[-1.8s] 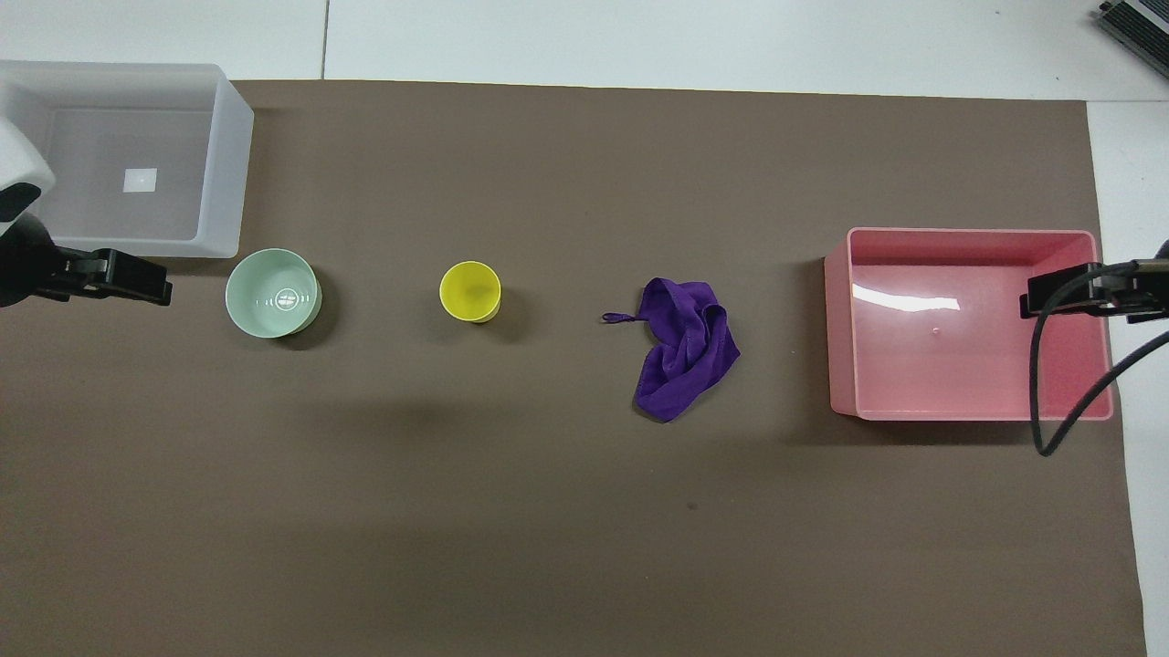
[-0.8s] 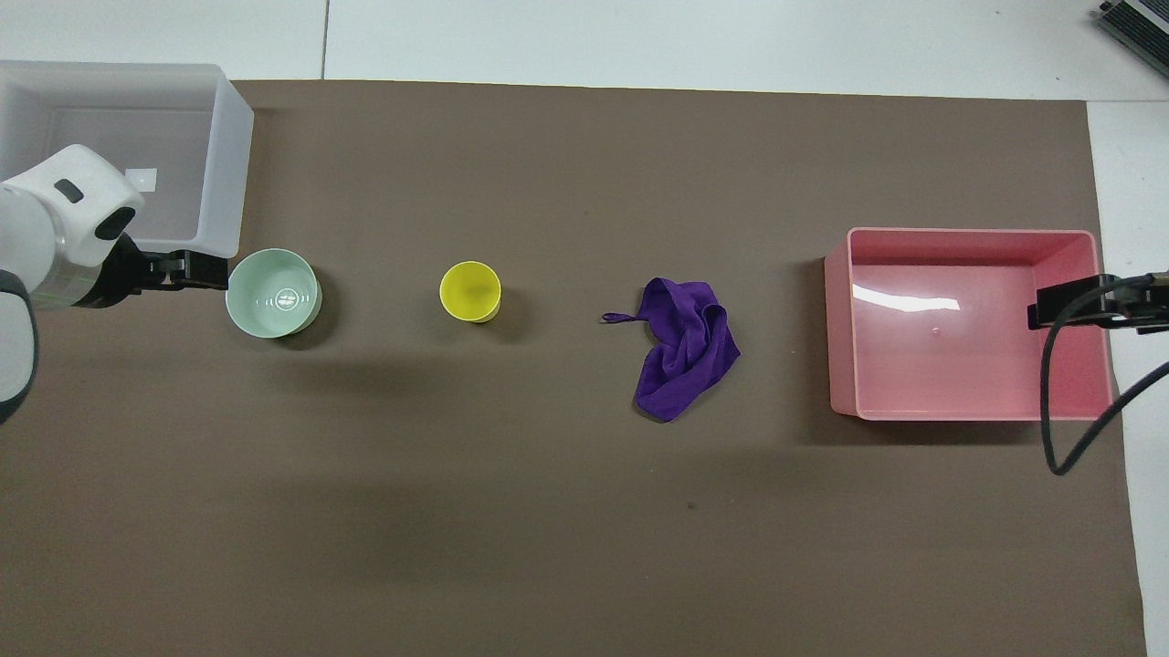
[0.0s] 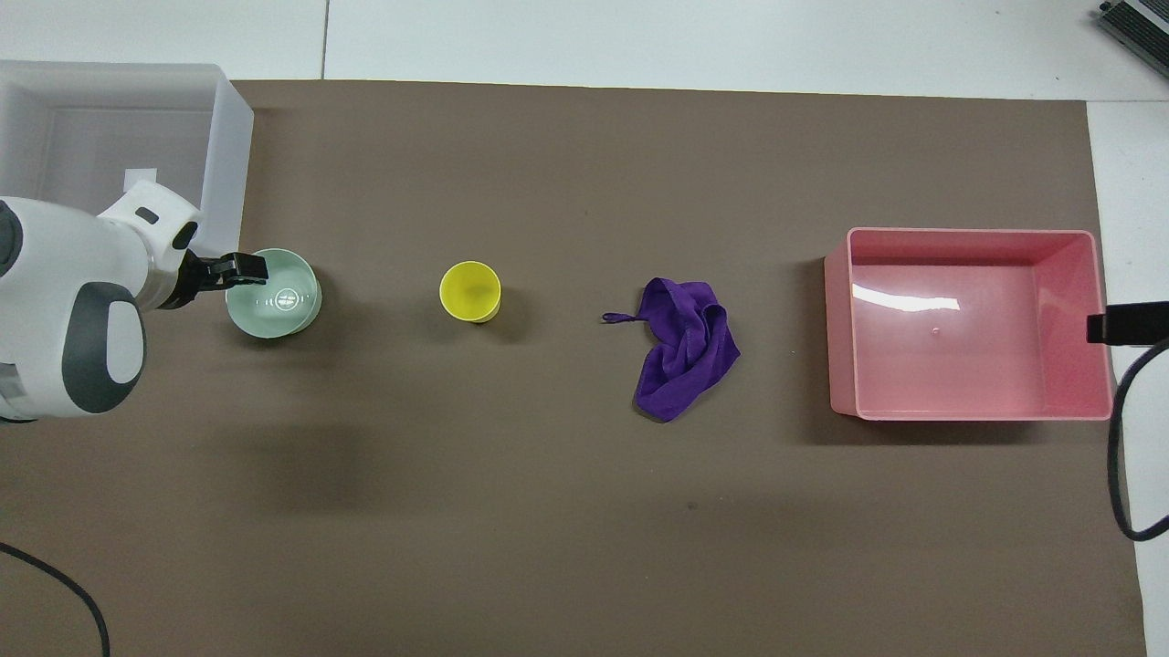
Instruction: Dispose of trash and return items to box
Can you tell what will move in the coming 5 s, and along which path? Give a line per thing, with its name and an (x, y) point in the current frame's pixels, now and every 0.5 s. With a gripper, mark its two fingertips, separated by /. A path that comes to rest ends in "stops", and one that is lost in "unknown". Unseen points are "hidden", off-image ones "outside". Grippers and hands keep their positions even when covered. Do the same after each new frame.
pale green bowl: (272, 294) (273, 294) (278, 291) (235, 261) (184, 190) (137, 135) (118, 134) (122, 149) (127, 162) (128, 167) hidden
purple cloth: (685, 347) (685, 347) (685, 347) (685, 347) (685, 347) (685, 347) (685, 347) (684, 347) (693, 340) (753, 310) (907, 290)
robot's left gripper: (257, 273)/(191, 288) (267, 287)/(216, 299) (239, 293)/(237, 293) (193, 264)/(191, 264) (130, 184)/(128, 184) (89, 139)/(86, 139) (71, 142)/(68, 143) (82, 159)/(79, 159) (101, 156)/(60, 164) (118, 118)/(49, 126) (263, 164)/(186, 159)
robot's right gripper: outside/(1100, 328) outside/(1105, 333) outside/(1100, 334) (1106, 317)/(1001, 319) (908, 280)/(819, 285) (787, 289)/(711, 297) (715, 316)/(652, 328) (706, 336)/(681, 342) (712, 320)/(707, 321) (785, 293)/(778, 293) (952, 265)/(946, 266)

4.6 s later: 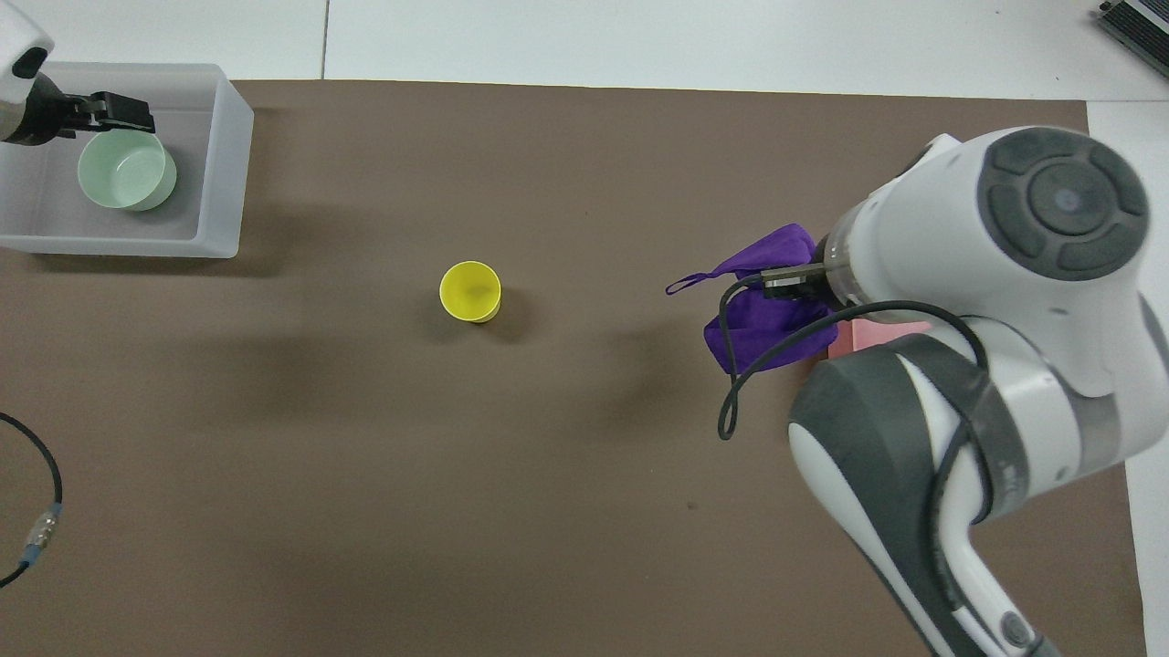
yellow cup: (469, 292) (469, 292) (469, 292) (471, 292) (452, 282) (345, 235) (174, 175) (104, 155) (102, 154) (119, 168) (119, 172)
purple cloth: (771, 301) (950, 287) (967, 312) (944, 334) (930, 339) stops
robot's left gripper: (146, 122)/(71, 127) (306, 180)/(231, 174) (424, 248)/(359, 240) (465, 289)/(428, 283) (439, 279)/(437, 279) (316, 230)/(313, 230) (139, 175)/(136, 175) (52, 149)/(49, 149) (67, 155)/(65, 156) (91, 172)/(88, 173) (99, 170)/(76, 175)
robot's right gripper: (817, 285)/(810, 286) (994, 270)/(988, 270) (1020, 301)/(1014, 302) (974, 330)/(968, 330) (998, 319)/(958, 323) (1020, 294)/(940, 295) (1006, 286)/(916, 281) (1094, 296)/(988, 286) (1134, 318)/(1024, 310) (1145, 316)/(1034, 317) (1150, 331)/(1043, 328)

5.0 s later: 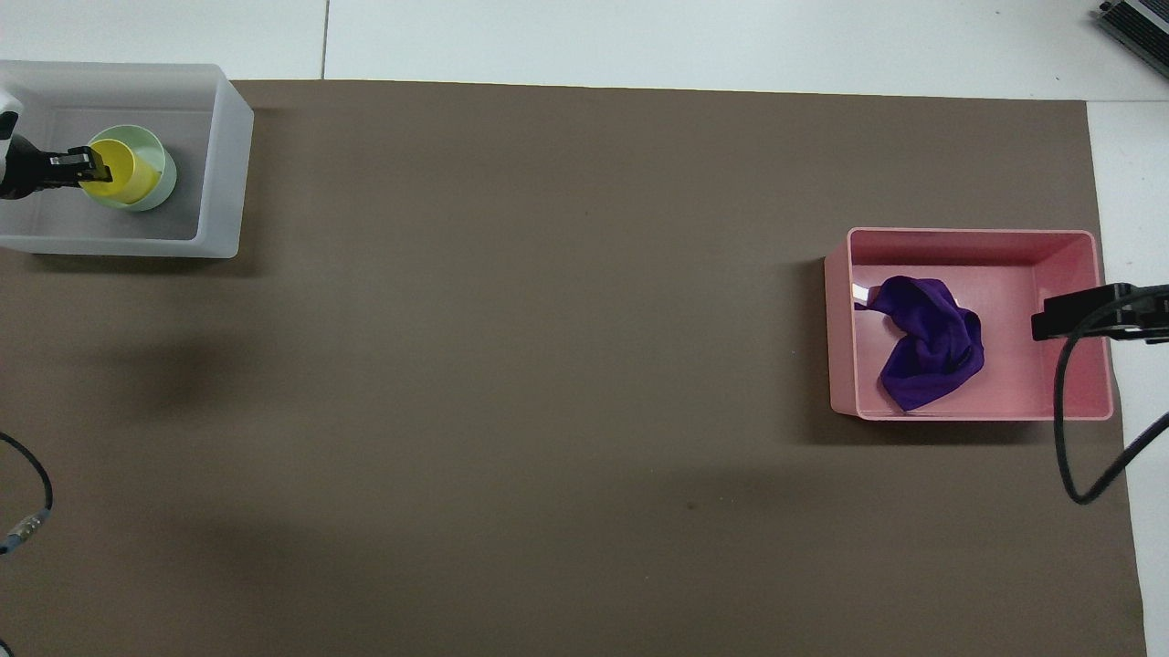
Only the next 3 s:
robot's left gripper: (99, 171)/(77, 175) (106, 153)/(34, 154) (170, 211)/(90, 199) (183, 280)/(99, 261) (172, 273)/(79, 252) (165, 267)/(68, 248) (164, 270)/(67, 255)
robot's right gripper: (1149, 331)/(1042, 327) (1153, 329)/(1044, 328) (1149, 330)/(1040, 329) (1137, 329)/(1028, 330) (1131, 333)/(1023, 334) stops

